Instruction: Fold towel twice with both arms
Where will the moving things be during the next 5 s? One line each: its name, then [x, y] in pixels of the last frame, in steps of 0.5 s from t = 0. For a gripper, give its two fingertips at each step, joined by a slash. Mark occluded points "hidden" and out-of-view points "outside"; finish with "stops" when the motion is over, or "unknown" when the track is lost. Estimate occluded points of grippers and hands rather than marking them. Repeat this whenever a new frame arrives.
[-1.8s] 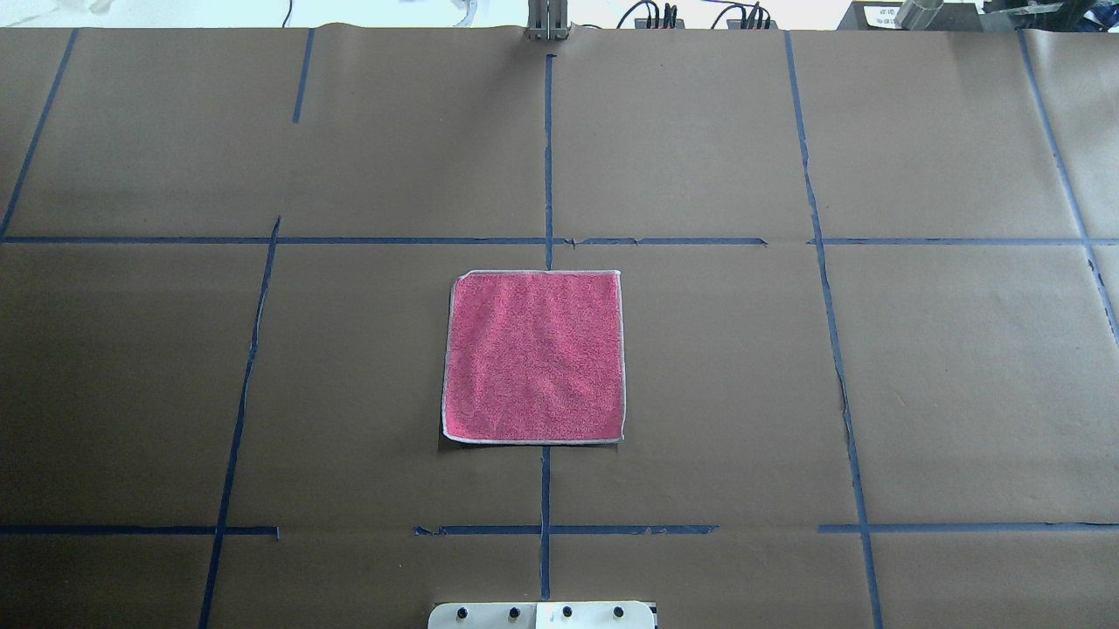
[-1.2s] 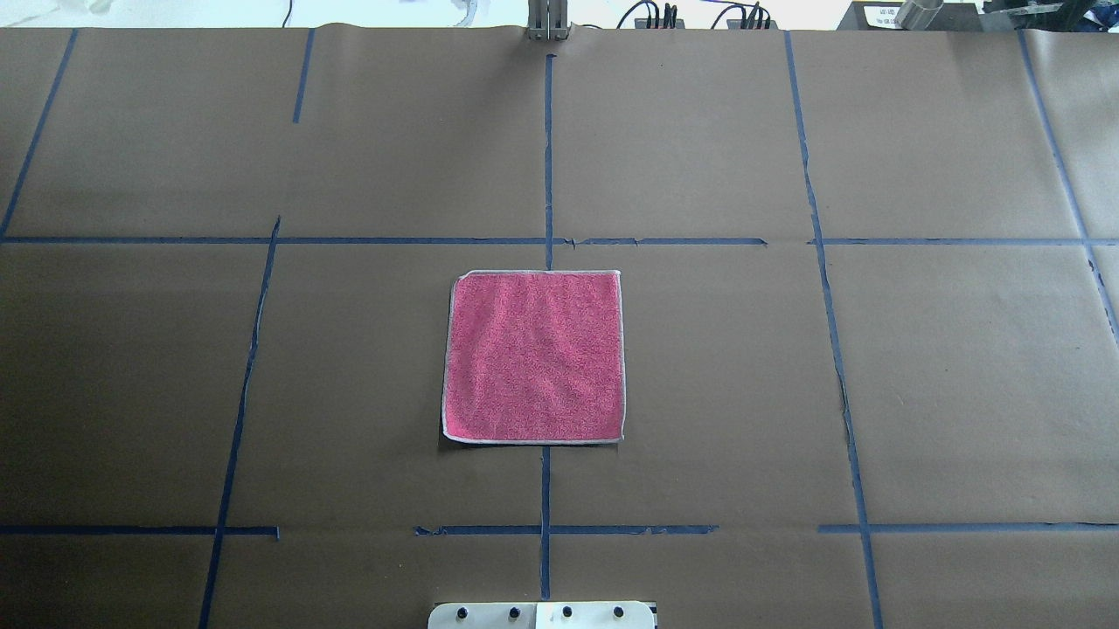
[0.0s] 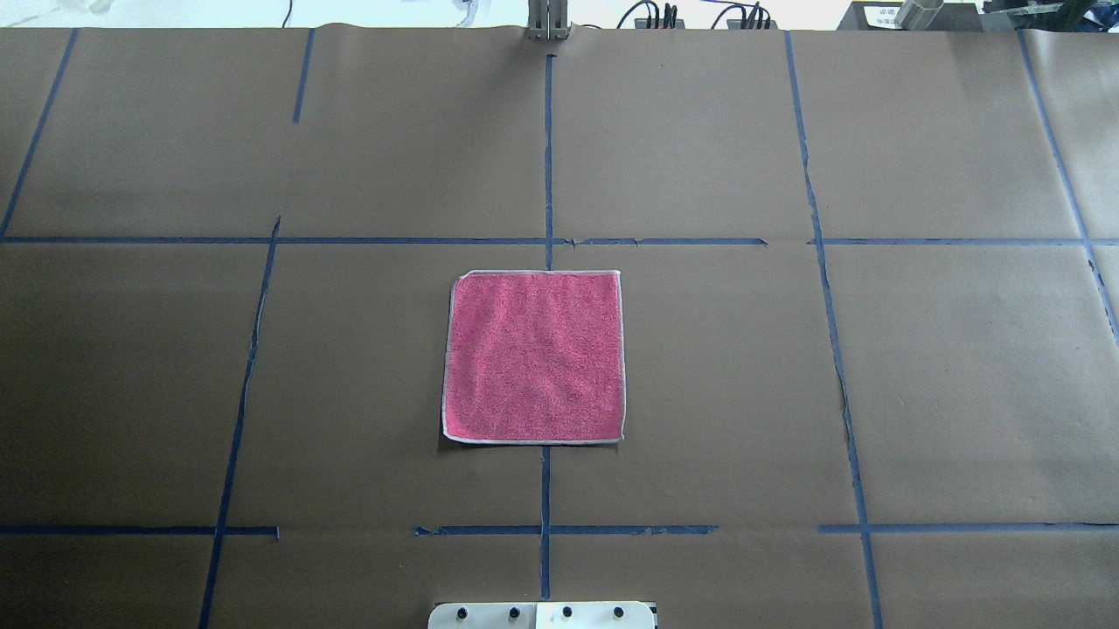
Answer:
robot's left gripper: outside outside outside [111, 273]/[174, 261] [228, 288]/[291, 265] [262, 298]/[325, 273] [267, 300]/[330, 273] [268, 300]/[331, 272] [288, 318]/[351, 288] [364, 385]/[424, 350] [404, 441]/[459, 410]
robot's right gripper: outside [1002, 291]/[1057, 280] [832, 311]/[894, 318] [683, 368]/[747, 384] [599, 391]/[665, 411] [586, 399]/[644, 422] [588, 422]/[641, 444] [600, 426]/[638, 442] [621, 433]/[621, 433] stops

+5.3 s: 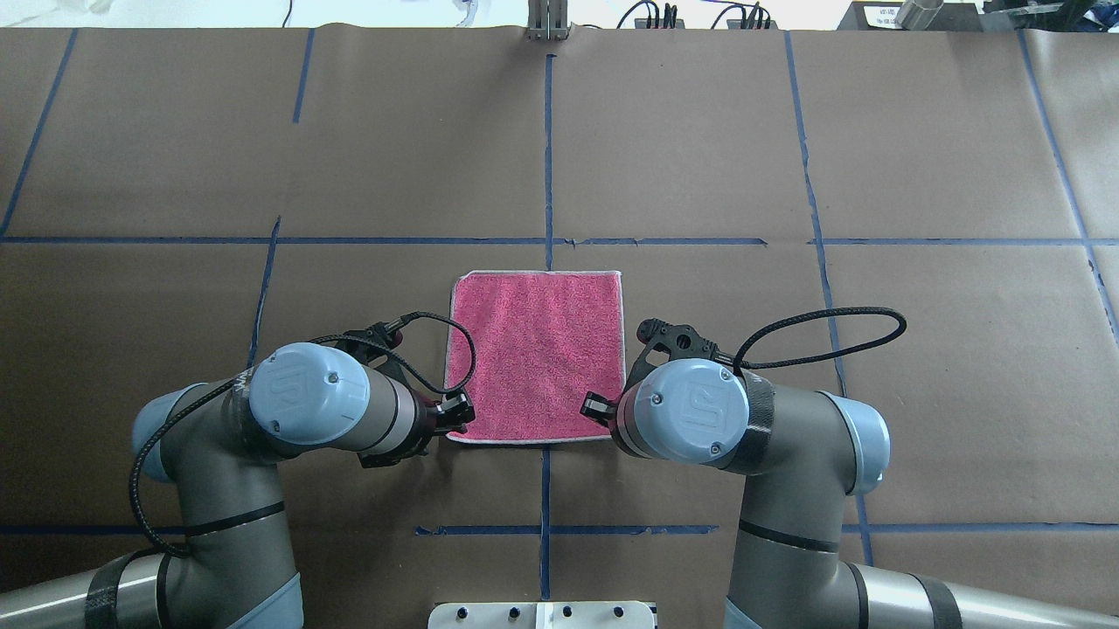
pink and gray towel: [535, 358] [535, 358] [537, 358] [542, 358] [554, 356] [559, 343] [557, 331] [557, 326] stops
robot's left gripper: [423, 447]/[461, 426] [431, 446]/[459, 430] [448, 437]/[448, 437] [454, 435]/[454, 435] [464, 429]/[465, 429] [471, 374]/[471, 373] [465, 319]/[465, 319] [469, 297]/[469, 297] [473, 290]/[474, 290] [453, 302]/[492, 274] [460, 344]/[494, 309]
robot's right gripper: [621, 428]/[621, 428] [620, 426]/[620, 426] [620, 424]/[621, 424] [631, 425]/[631, 425] [649, 426]/[650, 426] [652, 358]/[652, 358] [637, 307]/[637, 307] [637, 294]/[637, 294] [630, 284]/[637, 288] [615, 263]/[661, 286] [626, 243]/[686, 271]

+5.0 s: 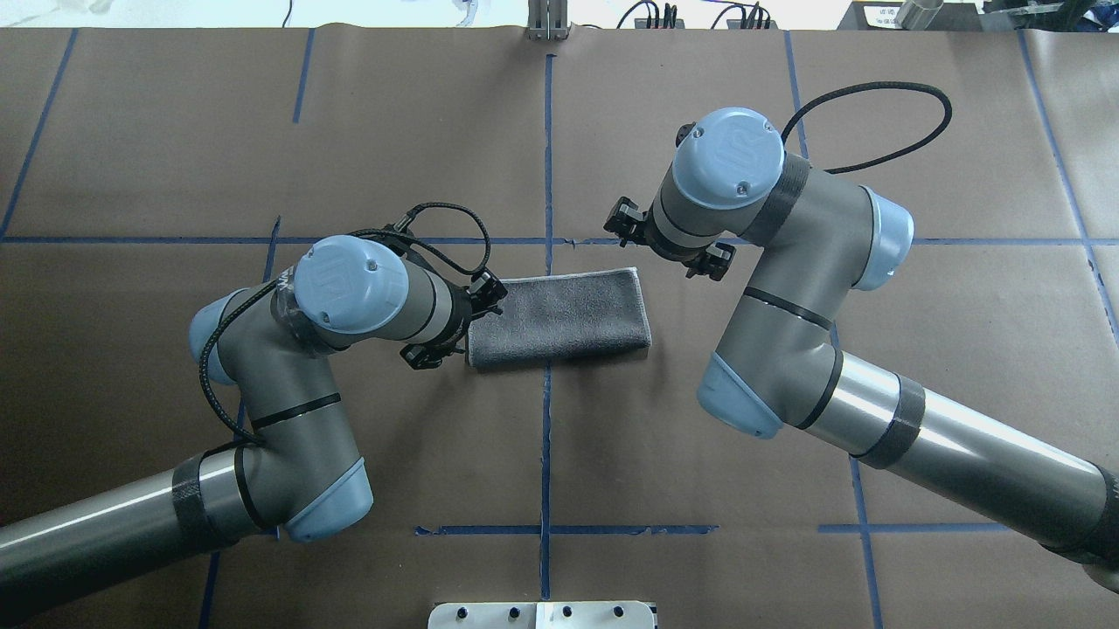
pink and gray towel: [558, 318] [558, 318] [558, 318] [558, 318] [558, 318] [559, 317] [550, 314] [558, 314] [578, 314] [593, 315] [594, 316]
robot's left gripper: [460, 344]/[494, 309] [458, 368]/[490, 332] [464, 383]/[495, 349] [465, 380]/[493, 349] [469, 374]/[489, 352] [477, 357]/[478, 357] [464, 340]/[464, 339] [483, 312]/[483, 311] [566, 330]/[566, 330] [623, 321]/[632, 317] [614, 313]/[665, 292]
robot's right gripper: [626, 243]/[686, 271] [638, 242]/[699, 269] [641, 244]/[702, 271] [642, 244]/[703, 271] [640, 246]/[702, 273] [640, 248]/[701, 274] [641, 247]/[703, 274] [683, 235]/[746, 263] [722, 230]/[786, 258] [736, 239]/[802, 267] [741, 236]/[807, 266]

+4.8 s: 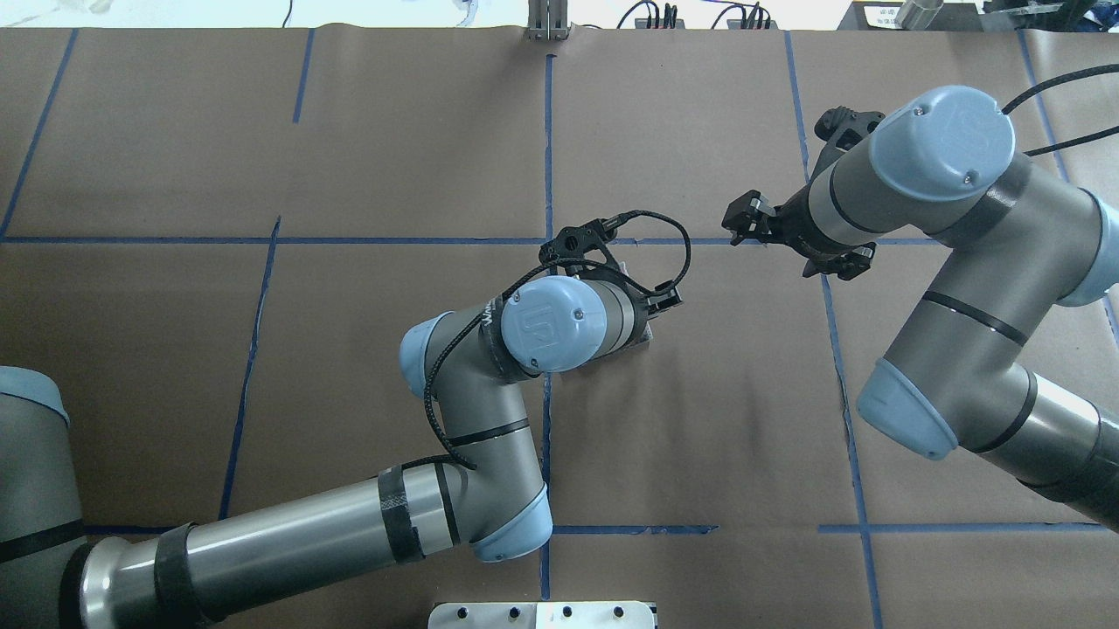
robot's left gripper: [621, 319]/[659, 303] [573, 285]/[634, 257] [446, 250]/[505, 230] [227, 212]/[287, 206] outside/[37, 213] outside outside outside outside outside outside
robot's right gripper: [736, 239]/[802, 268] [781, 223]/[849, 253] [873, 218]/[945, 237] [977, 227]/[1050, 244] [1112, 259]/outside outside outside outside outside stops

